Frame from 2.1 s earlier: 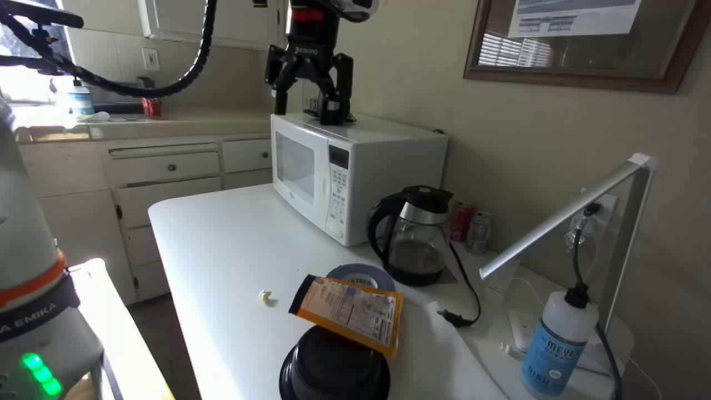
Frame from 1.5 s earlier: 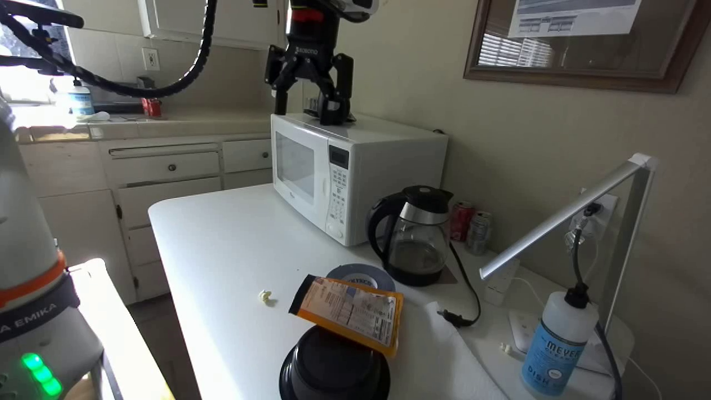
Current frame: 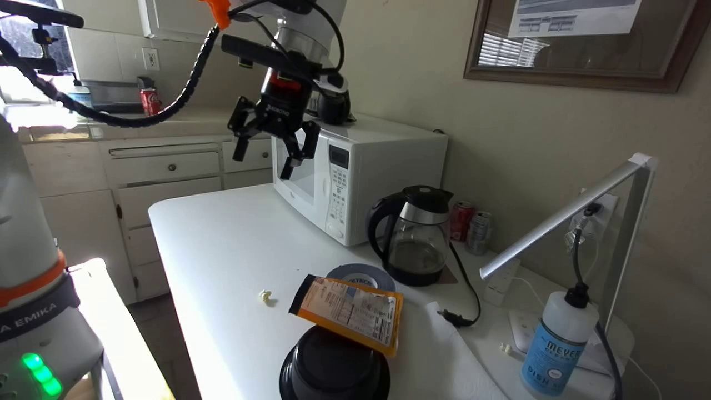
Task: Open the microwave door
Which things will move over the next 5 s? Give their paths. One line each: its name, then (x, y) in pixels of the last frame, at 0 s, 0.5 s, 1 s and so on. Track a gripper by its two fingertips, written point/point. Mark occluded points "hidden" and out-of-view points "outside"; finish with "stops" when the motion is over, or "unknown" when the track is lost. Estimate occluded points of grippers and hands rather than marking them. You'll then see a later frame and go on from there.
gripper: (284, 179)/(240, 163) (269, 184)/(220, 169) (270, 179)/(221, 164) (286, 200)/(235, 186) (261, 231)/(217, 218) (249, 238)/(209, 225) (255, 246)/(229, 242) (276, 231)/(269, 234) (277, 224)/(283, 230) (277, 224)/(283, 230) (293, 217)/(300, 224)

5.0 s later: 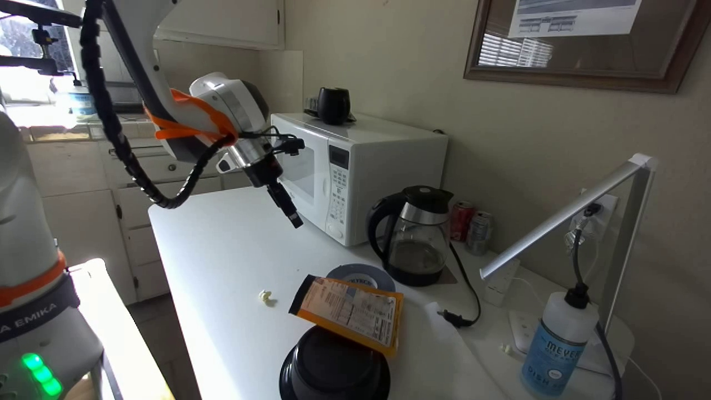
gripper: (293, 217)/(300, 224) (305, 233)/(308, 236) (309, 228)/(309, 228) (315, 233)/(315, 233) (315, 251)/(315, 252) (312, 238)/(312, 239) (318, 225)/(318, 225) (325, 231)/(325, 231) (327, 232)/(327, 233) stops

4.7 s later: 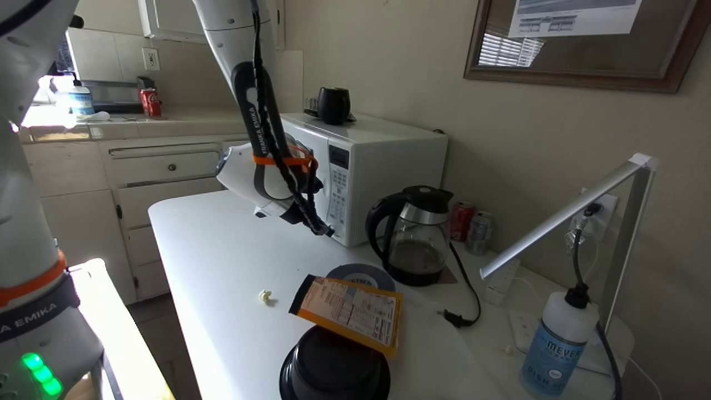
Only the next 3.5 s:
white microwave door: (299, 168) (298, 168) (296, 170) (290, 174) (281, 177) (270, 178) (261, 179) (254, 179)
gripper: (331, 232)/(331, 232) (333, 231)/(333, 231) (329, 236)/(330, 236) (298, 210)/(298, 210) (277, 167)/(278, 167) (287, 130)/(287, 130) (288, 169)/(296, 175) (288, 179)/(299, 188)

